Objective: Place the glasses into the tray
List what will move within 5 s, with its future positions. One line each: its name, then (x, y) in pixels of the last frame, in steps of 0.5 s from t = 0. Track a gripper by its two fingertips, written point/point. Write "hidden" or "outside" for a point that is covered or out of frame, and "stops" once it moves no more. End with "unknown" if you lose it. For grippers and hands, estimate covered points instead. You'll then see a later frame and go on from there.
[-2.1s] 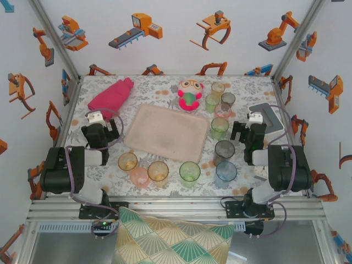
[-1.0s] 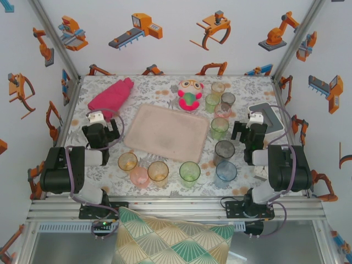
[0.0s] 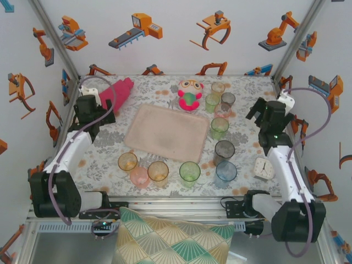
robot's left gripper: (88, 110)/(109, 108) (96, 111)/(117, 117) (108, 121)/(126, 131) (106, 121)/(125, 130) (101, 124)/(121, 132) (94, 120)/(115, 126) (98, 122)/(119, 127) stops
robot's right gripper: (260, 105)/(279, 116) (247, 119)/(264, 128) (231, 125)/(247, 128) (200, 133)/(216, 132) (183, 138)/(198, 136) (168, 145)/(181, 141) (164, 153)/(175, 148) (160, 156)/(169, 151) (160, 158)/(168, 154) (162, 157)/(168, 153) (164, 154)/(168, 152)

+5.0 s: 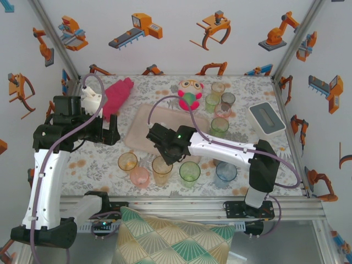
tall amber glass: (162, 170) (162, 166) (163, 161) (172, 137) (171, 115) (166, 111) (160, 111) (161, 115) stops
robot's left gripper: (99, 122)/(119, 128) (99, 122)/(119, 128) (98, 122)/(119, 128) (98, 122)/(119, 128) (98, 122)/(119, 128) (100, 117)/(121, 121) (108, 109)/(128, 113) (111, 106)/(131, 109) (122, 102)/(140, 105) (132, 92)/(149, 96) (138, 92)/(155, 96)
robot's right gripper: (164, 154)/(168, 152) (165, 150)/(167, 149) (168, 144)/(169, 144) (179, 122)/(180, 122) (183, 99)/(183, 99) (166, 95)/(166, 95) (166, 97)/(167, 97) (166, 101)/(167, 101) (165, 103)/(168, 102) (162, 103)/(169, 101) (177, 81)/(186, 80)

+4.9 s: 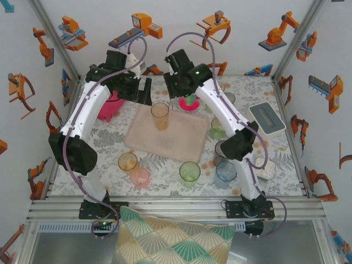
tall amber glass: (160, 116) (160, 116) (160, 116) (160, 116) (160, 116) (160, 116) (153, 110) (145, 103) stops
robot's left gripper: (136, 91)/(153, 96) (148, 99)/(163, 104) (152, 99)/(163, 104) (156, 101)/(163, 104) (158, 102)/(161, 103) (158, 102)/(159, 103) (149, 89)/(151, 89) (140, 90)/(142, 90) (141, 90)/(143, 91) (141, 88)/(143, 88) (138, 87)/(143, 89)
robot's right gripper: (170, 87)/(178, 85) (208, 82)/(218, 82) (218, 110)/(228, 111) (221, 116)/(231, 116) (222, 118)/(231, 118) (222, 118)/(232, 119) (222, 119)/(231, 120) (222, 122)/(231, 122) stops

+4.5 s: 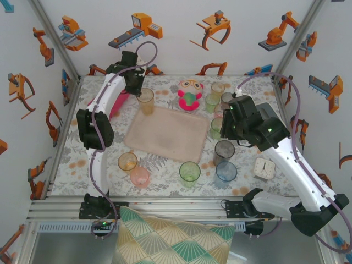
robot's left gripper: (141, 88)/(143, 88) (138, 87)/(143, 89) (137, 85)/(144, 87) (124, 71)/(139, 76) (128, 103)/(144, 116) (127, 103)/(143, 116) (127, 103)/(143, 116) (125, 99)/(142, 112) (121, 95)/(140, 109) stops
robot's right gripper: (224, 122)/(233, 123) (224, 122)/(234, 122) (224, 122)/(235, 123) (226, 122)/(237, 123) (200, 142)/(210, 139) (192, 157)/(202, 154) (193, 160)/(203, 158) (193, 160)/(201, 158) (193, 160)/(199, 158) (195, 159)/(198, 158) (197, 158)/(197, 158)

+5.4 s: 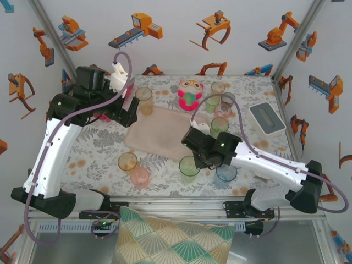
tall green glass: (189, 169) (187, 148) (181, 144) (176, 139) (172, 137) stops
robot's left gripper: (121, 97)/(140, 110) (122, 98)/(140, 109) (128, 99)/(146, 109) (130, 105)/(148, 111) (134, 107)/(151, 113) (137, 108)/(154, 115) (139, 109)/(155, 116) (138, 106)/(154, 114) (153, 110)/(167, 121) (163, 115)/(175, 125) (167, 118)/(177, 127)
robot's right gripper: (198, 154)/(198, 154) (197, 134)/(197, 134) (186, 124)/(186, 124) (180, 124)/(181, 124) (179, 122)/(180, 122) (178, 123)/(180, 123) (177, 126)/(182, 125) (176, 121)/(184, 120) (195, 113)/(204, 112) (209, 127)/(219, 127) (210, 128)/(220, 128)

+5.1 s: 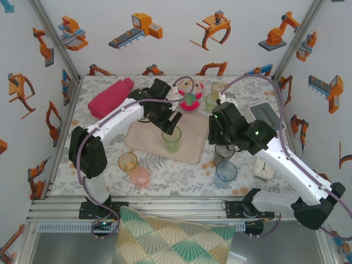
tall green glass: (172, 139) (172, 139) (166, 134) (160, 128) (150, 120) (139, 111) (137, 112) stops
robot's left gripper: (167, 118)/(177, 126) (168, 121)/(174, 126) (170, 123)/(172, 124) (169, 119)/(171, 120) (147, 106)/(149, 107) (134, 96)/(136, 96) (133, 98)/(135, 98) (133, 99)/(134, 99) (132, 99)/(134, 99) (131, 99)/(135, 100) (129, 96)/(136, 98)

